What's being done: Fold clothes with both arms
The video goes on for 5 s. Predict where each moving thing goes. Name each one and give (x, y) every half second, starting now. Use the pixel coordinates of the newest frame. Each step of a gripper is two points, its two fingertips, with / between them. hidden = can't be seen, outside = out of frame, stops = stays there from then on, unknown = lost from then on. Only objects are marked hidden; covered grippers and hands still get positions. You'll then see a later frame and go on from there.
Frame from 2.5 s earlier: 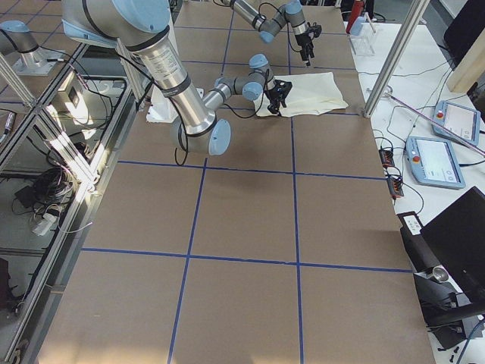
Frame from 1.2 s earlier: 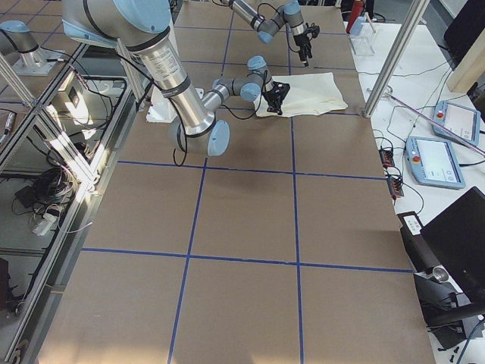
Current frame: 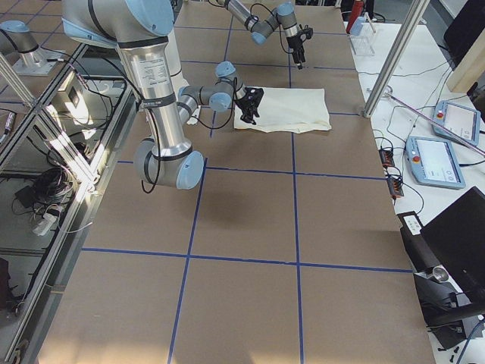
robot's left gripper: (303, 63)/(300, 70) (271, 78)/(270, 82) (245, 85)/(247, 88) (241, 87)/(243, 90) (239, 87)/(242, 90) (237, 88)/(239, 91) stops
robot's right gripper: (258, 118)/(255, 124) (252, 105)/(246, 122) (251, 105)/(245, 122) (251, 106)/(246, 122) (251, 106)/(246, 123) (252, 106)/(246, 123) (252, 107)/(246, 123) (250, 108)/(242, 123) (247, 111)/(237, 123) (249, 116)/(238, 127) (252, 118)/(242, 130)

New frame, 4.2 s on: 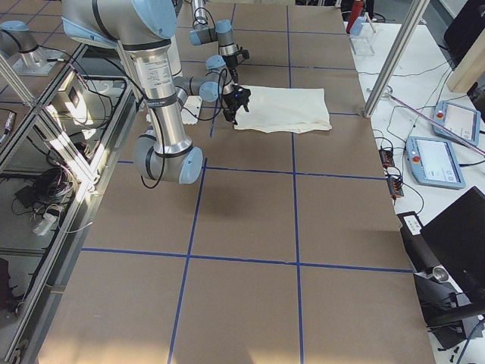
cream cloth garment: (282, 110) (282, 110) (282, 110) (282, 110) (281, 109) (278, 107) (271, 104) (249, 102) (255, 105) (261, 107) (265, 109)
robot's left gripper: (237, 90)/(237, 90) (237, 90)/(237, 90) (237, 90)/(237, 90) (236, 90)/(236, 90) (236, 90)/(236, 90) (235, 88)/(235, 88) (228, 72)/(228, 72) (215, 58)/(215, 58) (234, 60)/(234, 60) (259, 66)/(259, 66) (270, 78)/(270, 78)
robot's right gripper: (247, 113)/(237, 125) (249, 116)/(239, 128) (253, 119)/(243, 130) (253, 122)/(245, 131) (252, 123)/(248, 128) (251, 123)/(250, 123) (237, 109)/(236, 109) (224, 103)/(223, 103) (242, 106)/(241, 107) (260, 114)/(259, 114) (267, 125)/(267, 126)

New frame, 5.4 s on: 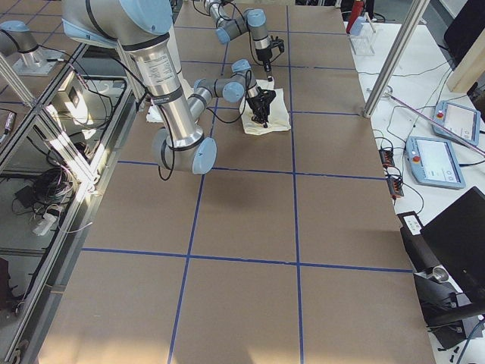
robot's left gripper: (271, 81)/(271, 81) (272, 75)/(272, 79) (272, 67)/(269, 75) (271, 66)/(269, 74) (271, 65)/(268, 73) (270, 65)/(268, 73) (270, 66)/(267, 74) (268, 76)/(264, 81) (267, 83)/(262, 87) (258, 89)/(252, 92) (251, 92)/(245, 94)
robot's right gripper: (268, 126)/(267, 127) (271, 114)/(265, 123) (265, 99)/(258, 112) (255, 106)/(250, 118) (261, 112)/(257, 123) (285, 120)/(280, 131) (305, 118)/(301, 131) (301, 109)/(297, 125) stops

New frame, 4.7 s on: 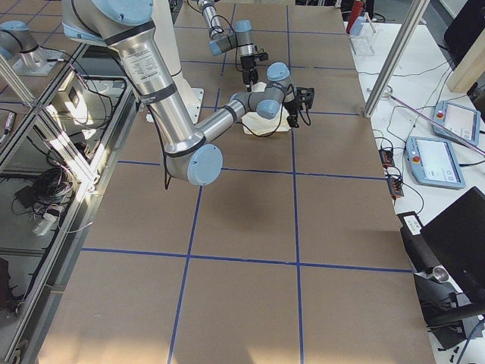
robot's left gripper: (256, 90)/(250, 93) (245, 94)/(238, 95) (237, 93)/(230, 93) (238, 83)/(232, 83) (245, 88)/(243, 89) (245, 89)/(244, 90) (249, 84)/(248, 84) (248, 84)/(249, 83) (243, 94)/(244, 95) (240, 99)/(241, 101) (241, 95)/(242, 96)

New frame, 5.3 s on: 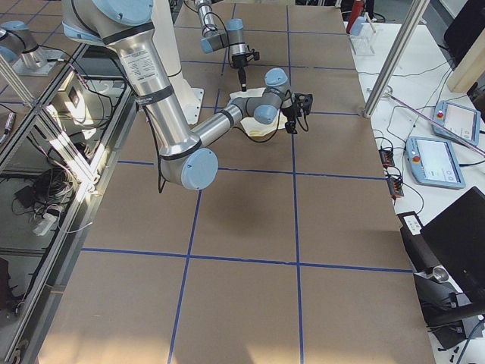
robot's left gripper: (244, 91)/(245, 92) (250, 77)/(248, 82) (257, 60)/(252, 67) (269, 34)/(262, 41) (277, 3)/(270, 11) outside outside stops
robot's right gripper: (300, 117)/(296, 133) (289, 126)/(288, 140) (281, 146)/(283, 162) (268, 199)/(274, 220) (239, 261)/(243, 289) (228, 268)/(229, 299) (229, 245)/(229, 274) stops

